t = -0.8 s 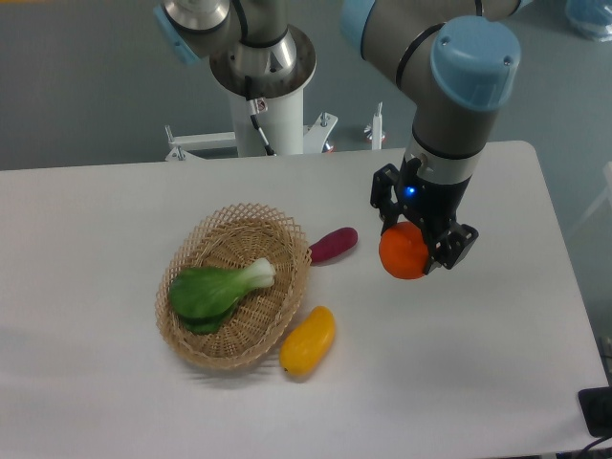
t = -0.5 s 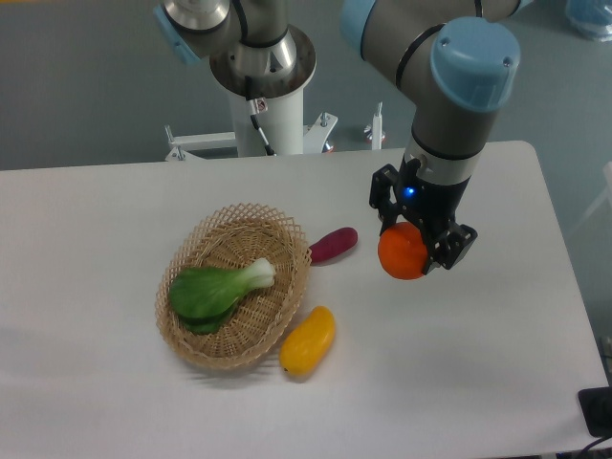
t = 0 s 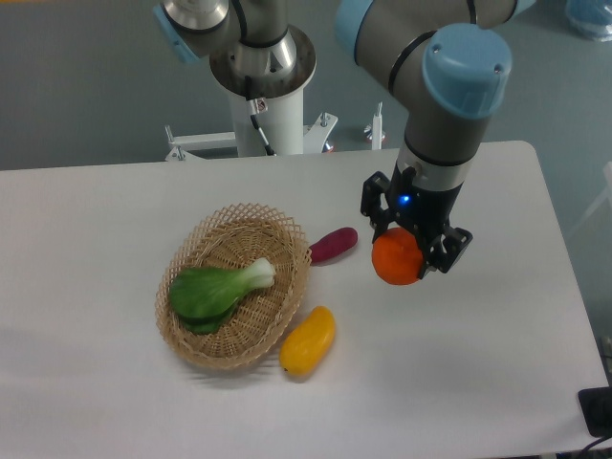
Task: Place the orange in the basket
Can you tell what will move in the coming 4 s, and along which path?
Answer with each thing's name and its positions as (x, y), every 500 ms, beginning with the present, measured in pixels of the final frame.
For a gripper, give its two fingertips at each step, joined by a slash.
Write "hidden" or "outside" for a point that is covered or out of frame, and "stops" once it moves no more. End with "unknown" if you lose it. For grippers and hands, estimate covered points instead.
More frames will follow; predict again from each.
orange: (398, 256) (317, 278) (235, 299) (221, 328) (215, 329) (215, 331) (221, 336) stops
gripper: (418, 271)/(382, 243) (344, 299)/(302, 281) (251, 304)/(212, 288) (243, 338)/(209, 323) (236, 336)/(203, 320) (234, 337)/(201, 320) (240, 338)/(196, 315) (248, 342)/(200, 320) (289, 320)/(239, 293)

